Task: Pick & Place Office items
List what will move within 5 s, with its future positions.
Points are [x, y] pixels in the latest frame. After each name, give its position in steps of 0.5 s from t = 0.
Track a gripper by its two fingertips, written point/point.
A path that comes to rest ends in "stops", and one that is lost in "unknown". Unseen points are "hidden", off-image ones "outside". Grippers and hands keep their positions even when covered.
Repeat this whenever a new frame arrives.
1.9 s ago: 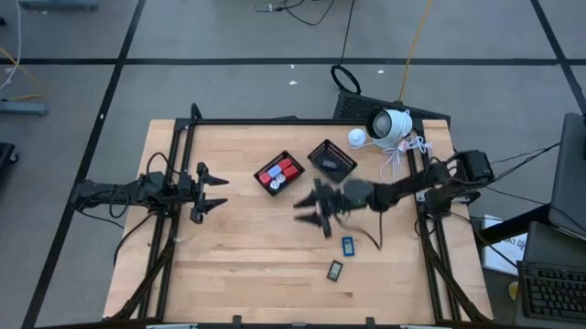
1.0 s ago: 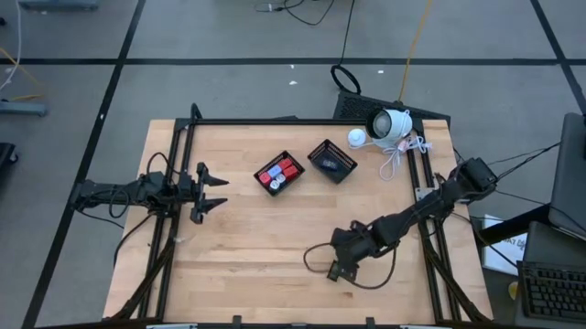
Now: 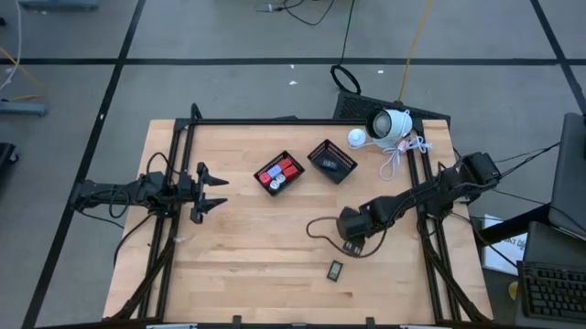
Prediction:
blue digital timer: [348, 246] hidden hidden hidden hidden hidden [339, 213] [330, 183] [330, 162] [336, 164] [338, 165]
robot's right gripper: [349, 239]/[354, 230] [344, 222]/[348, 214] [353, 225]/[358, 217] [350, 230]/[356, 219] [356, 233]/[362, 222] [359, 233]/[363, 225] [347, 228]/[351, 221] [322, 189]/[327, 183] [332, 163]/[338, 158] [336, 167]/[342, 162] [338, 169]/[344, 164]

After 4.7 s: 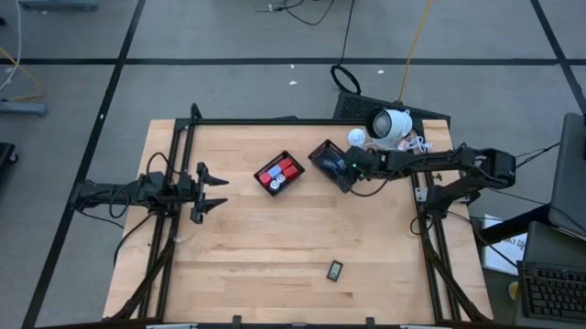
robot's right gripper: [338, 169]/[344, 164] [335, 168]/[342, 162] [332, 166]/[339, 160] [332, 166]/[338, 161] [314, 181]/[317, 175] [307, 214]/[307, 205] [316, 271]/[310, 258] [322, 295]/[323, 275] [328, 283]/[332, 266] [329, 284]/[334, 266] [331, 277]/[336, 260]

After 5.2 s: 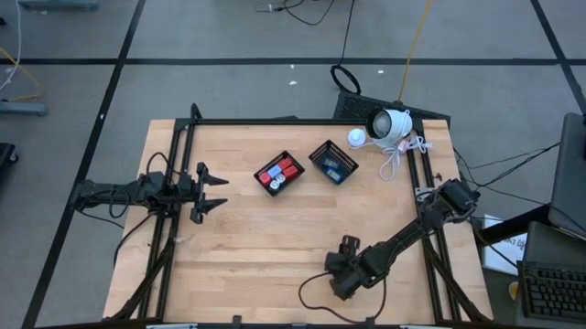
robot's right gripper: [332, 277]/[336, 260] [332, 275]/[335, 261] [331, 267]/[332, 264] [317, 242]/[318, 239] [311, 188]/[312, 186] [319, 154]/[320, 152] [323, 154]/[324, 152] [323, 154]/[325, 152] [320, 153]/[325, 148] [319, 154]/[325, 147] [318, 163]/[324, 159]

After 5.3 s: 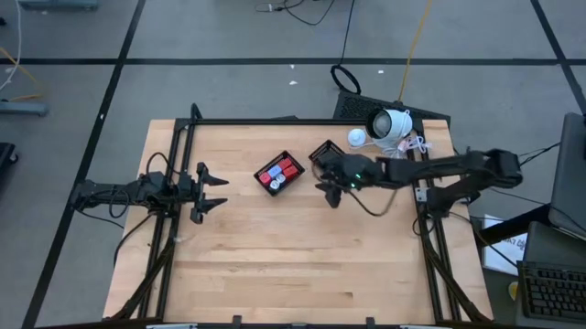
robot's right gripper: [314, 182]/[318, 175] [335, 199]/[336, 188] [349, 201]/[349, 190] [370, 192]/[369, 182] [379, 191]/[378, 180] [385, 192]/[383, 182] [383, 196]/[380, 186] [382, 198]/[379, 188] [381, 199]/[378, 189] [376, 202]/[373, 192] [382, 214]/[376, 204]

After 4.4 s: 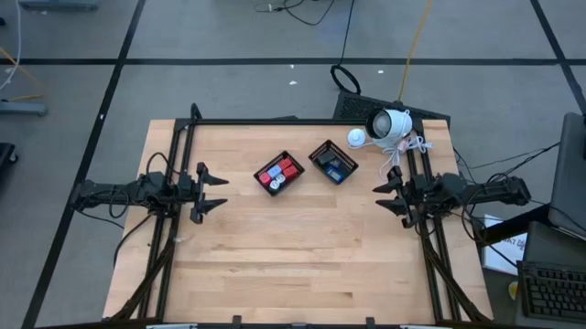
robot's right gripper: [377, 201]/[374, 192] [380, 213]/[375, 203] [389, 211]/[383, 200] [388, 211]/[382, 201] [384, 213]/[379, 203] [381, 215]/[376, 205] [383, 215]/[377, 205] [387, 223]/[380, 213] [379, 218]/[374, 208] [375, 217]/[371, 207] [374, 217]/[371, 207]

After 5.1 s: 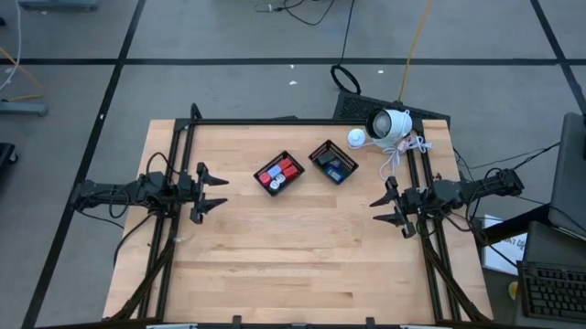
robot's left gripper: [229, 183]/[228, 200] [229, 182]/[227, 199] [228, 181]/[227, 196] [231, 189]/[229, 206] [231, 196]/[226, 212] stops

